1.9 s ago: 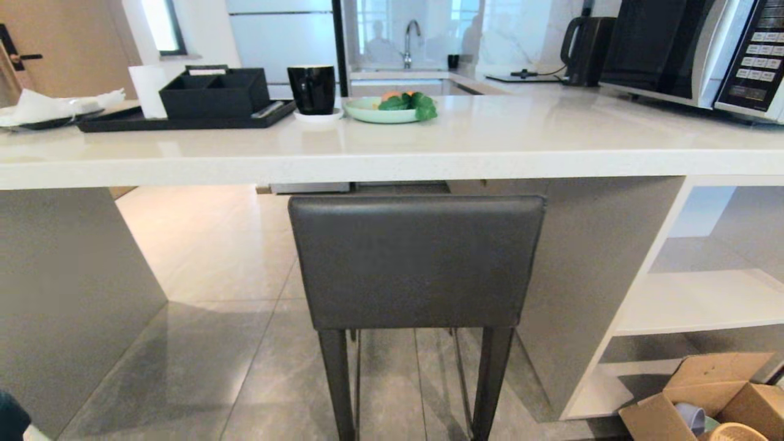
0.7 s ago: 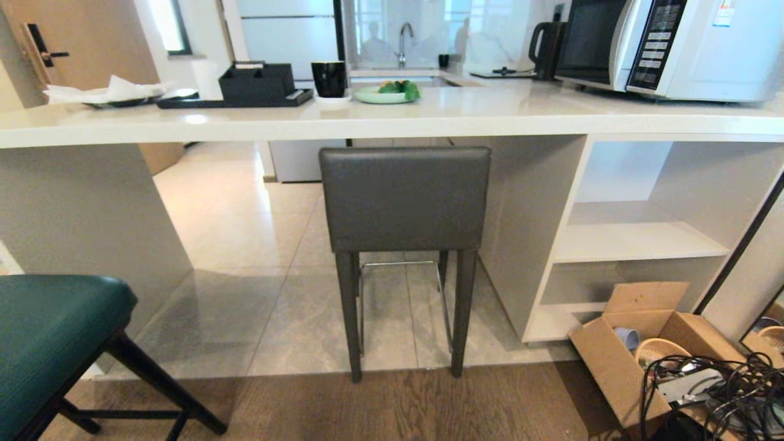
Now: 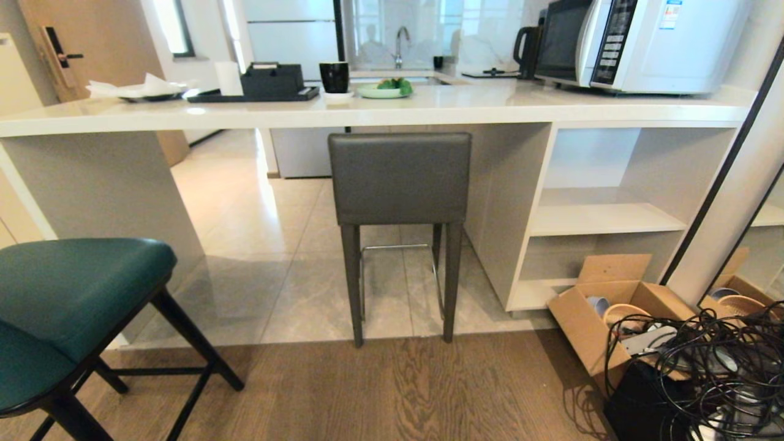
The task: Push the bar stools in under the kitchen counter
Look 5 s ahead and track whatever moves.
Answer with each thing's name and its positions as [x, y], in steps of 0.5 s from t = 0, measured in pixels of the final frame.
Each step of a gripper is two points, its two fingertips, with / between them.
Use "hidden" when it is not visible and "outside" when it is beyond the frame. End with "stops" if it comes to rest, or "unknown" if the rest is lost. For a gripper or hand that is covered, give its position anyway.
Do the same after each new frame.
teal bar stool: [86, 333] [84, 333] [100, 336] [122, 344] [142, 349] [150, 350] [151, 345] [155, 341] [188, 343] [224, 345] [278, 345]

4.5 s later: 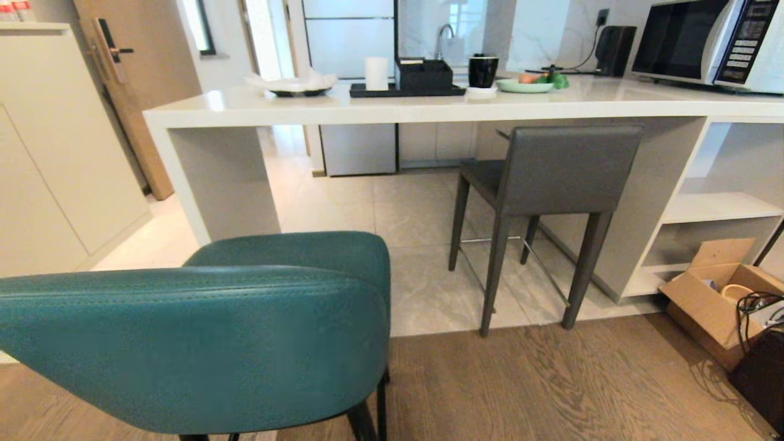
teal bar stool: [220, 345] [275, 345] [329, 345] [380, 344] [380, 344] [380, 344] [380, 344] [378, 340] [371, 318] [389, 309] [393, 300]
robot's left gripper: outside outside outside outside [26, 407]/[29, 408] [170, 304]/[172, 304] [214, 295]/[216, 296] [239, 307]/[241, 307] [258, 292]/[260, 292] [279, 269]/[281, 269] [287, 250]/[289, 250]
robot's right gripper: outside outside outside outside outside [706, 301]/[707, 300] [567, 266]/[568, 265] [526, 280]/[527, 280] [488, 247]/[489, 247] [495, 254]/[496, 254] [493, 251]/[494, 251]

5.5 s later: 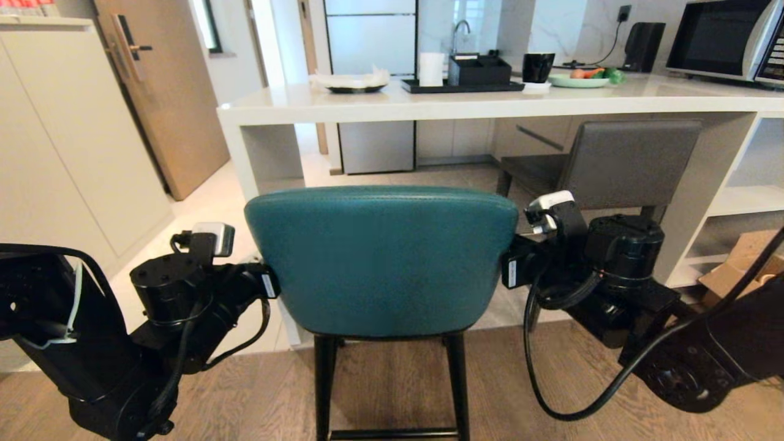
teal bar stool: [383, 289] [385, 279] [393, 277] [399, 277] [399, 275] [399, 259] [398, 257] [401, 272] [408, 296] [401, 291] [393, 286]
robot's left gripper: [286, 250]/[288, 250] [291, 248]/[293, 248] [304, 240]/[306, 241] [307, 241]/[309, 241] [306, 241]/[308, 241] [306, 239]/[308, 239] [304, 250]/[305, 250] [310, 276]/[312, 277] [314, 293]/[316, 294] [311, 311]/[312, 312] [294, 318]/[296, 318]
robot's right gripper: [484, 233]/[485, 233] [477, 214]/[478, 214] [490, 224]/[491, 224] [500, 220]/[501, 220] [501, 220]/[502, 220] [502, 218]/[503, 218] [500, 221]/[501, 221] [504, 239]/[505, 239] [509, 274]/[509, 273] [507, 294]/[508, 293] [500, 264]/[501, 264]

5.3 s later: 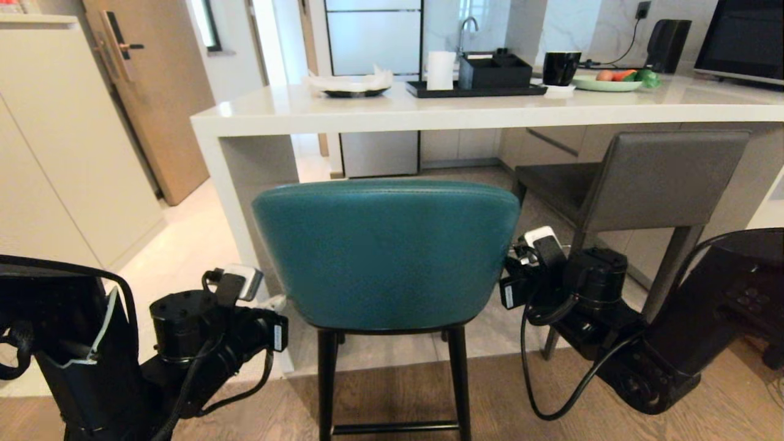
teal bar stool: [388, 283] [391, 279] [392, 272] [390, 265] stops
robot's left gripper: [281, 294]/[283, 294] [269, 238]/[271, 238] [300, 219]/[302, 220] [300, 215]/[302, 215] [293, 216]/[295, 216] [293, 218]/[295, 218] stops
robot's right gripper: [506, 255]/[507, 254] [515, 235]/[516, 235] [493, 225]/[494, 225] [484, 217]/[485, 217] [486, 218]/[487, 218] [488, 217]/[489, 217] [487, 217]/[488, 217] [490, 218]/[490, 217] stops

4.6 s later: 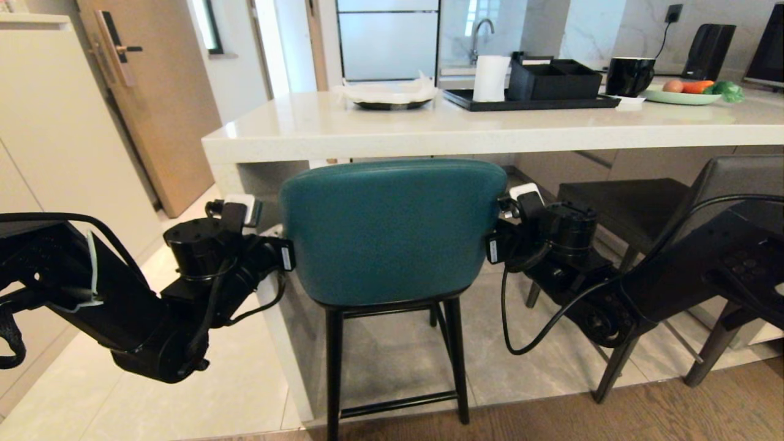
robot's left gripper: [295, 222]/[296, 223] [293, 226]/[294, 226] [242, 245]/[244, 245] [180, 256]/[183, 256] [20, 240]/[23, 240] outside outside outside outside stops
robot's right gripper: [491, 216]/[492, 215] [494, 213]/[495, 213] [541, 223]/[543, 223] [628, 222]/[629, 222] outside outside outside outside outside outside outside

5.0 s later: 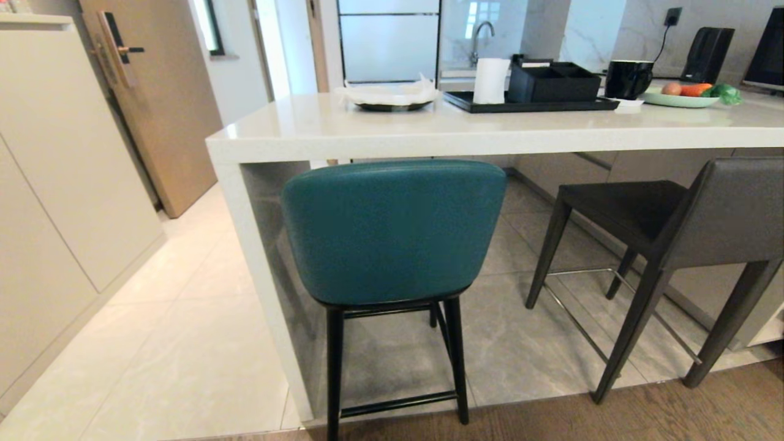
teal bar stool: [393, 263] [341, 264] [289, 265] [238, 265] [191, 265] [161, 266] [160, 265] [160, 265] [164, 275] [175, 292] [189, 309]

